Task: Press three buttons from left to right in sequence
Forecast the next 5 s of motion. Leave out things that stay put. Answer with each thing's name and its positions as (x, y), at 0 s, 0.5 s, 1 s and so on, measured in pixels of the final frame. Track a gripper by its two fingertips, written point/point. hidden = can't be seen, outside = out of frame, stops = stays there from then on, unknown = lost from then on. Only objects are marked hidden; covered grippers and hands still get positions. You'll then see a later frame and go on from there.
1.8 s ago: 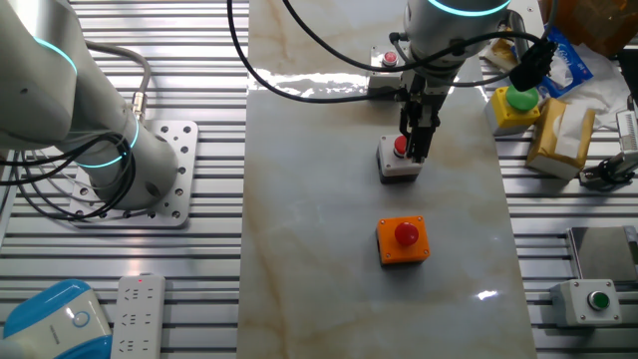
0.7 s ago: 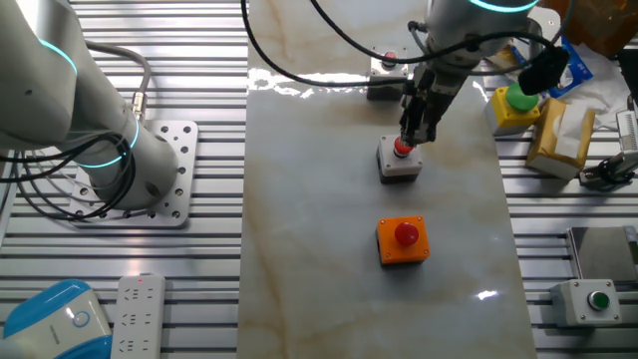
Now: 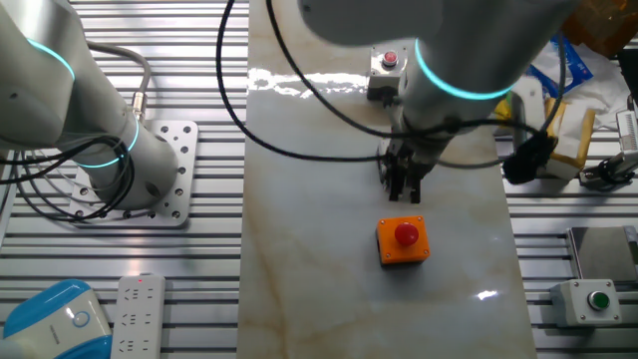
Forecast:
gripper: (392, 189)/(392, 189) (389, 205)/(389, 205) (405, 218)/(405, 218) (417, 223)/(417, 223) (411, 226)/(411, 226) (408, 228)/(408, 228) (408, 230)/(408, 230) (406, 232)/(406, 232) (406, 236)/(406, 236) (418, 217)/(418, 217) (423, 197)/(423, 197)

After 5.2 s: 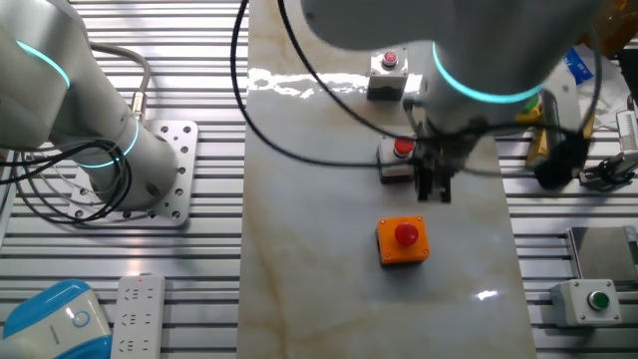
gripper: (422, 184)/(422, 184) (411, 156)/(411, 156) (412, 138)/(412, 138) (407, 138)/(407, 138) (406, 145)/(406, 145) (407, 147)/(407, 147) (407, 143)/(407, 143) (405, 136)/(405, 136) (403, 118)/(403, 118) (401, 86)/(401, 86) (396, 66)/(396, 66)

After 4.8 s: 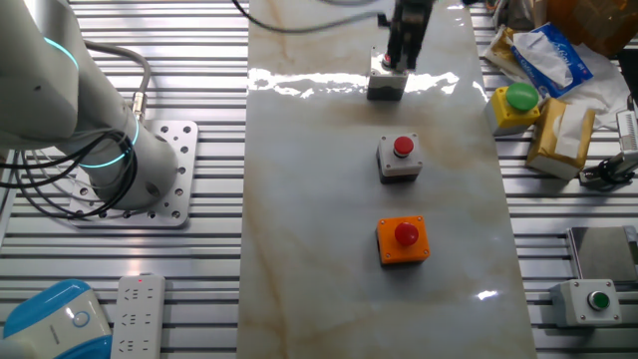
gripper: (396, 68)/(396, 68) (396, 65)/(396, 65) (397, 68)/(397, 68) (398, 83)/(398, 83) (400, 83)/(400, 83) (400, 82)/(400, 82) (400, 78)/(400, 78) (401, 78)/(401, 78) (401, 77)/(401, 77) (399, 72)/(399, 72) (402, 48)/(402, 48)

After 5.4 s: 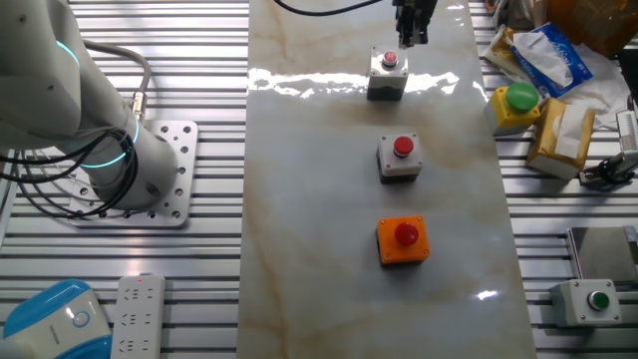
gripper: (402, 46)/(402, 46) (401, 50)/(401, 50) (398, 50)/(398, 50) (397, 50)/(397, 50) (396, 50)/(396, 50) (396, 51)/(396, 51) (394, 54)/(394, 54) (393, 54)/(393, 54) stops

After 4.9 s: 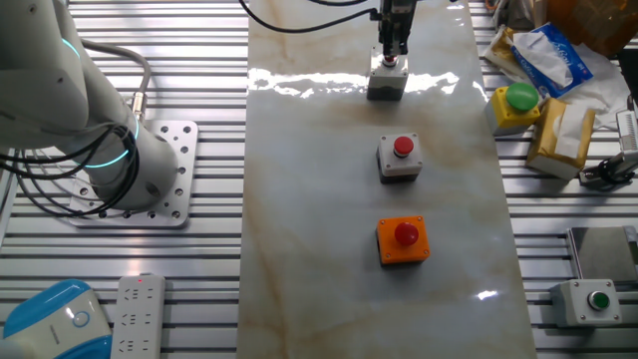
gripper: (389, 56)/(389, 56) (389, 57)/(389, 57) (388, 57)/(388, 57) (388, 57)/(388, 57) (387, 57)/(387, 57) (391, 56)/(391, 56) (392, 47)/(392, 47) (389, 44)/(389, 44) (383, 56)/(383, 56) (397, 63)/(397, 63) (398, 66)/(398, 66)

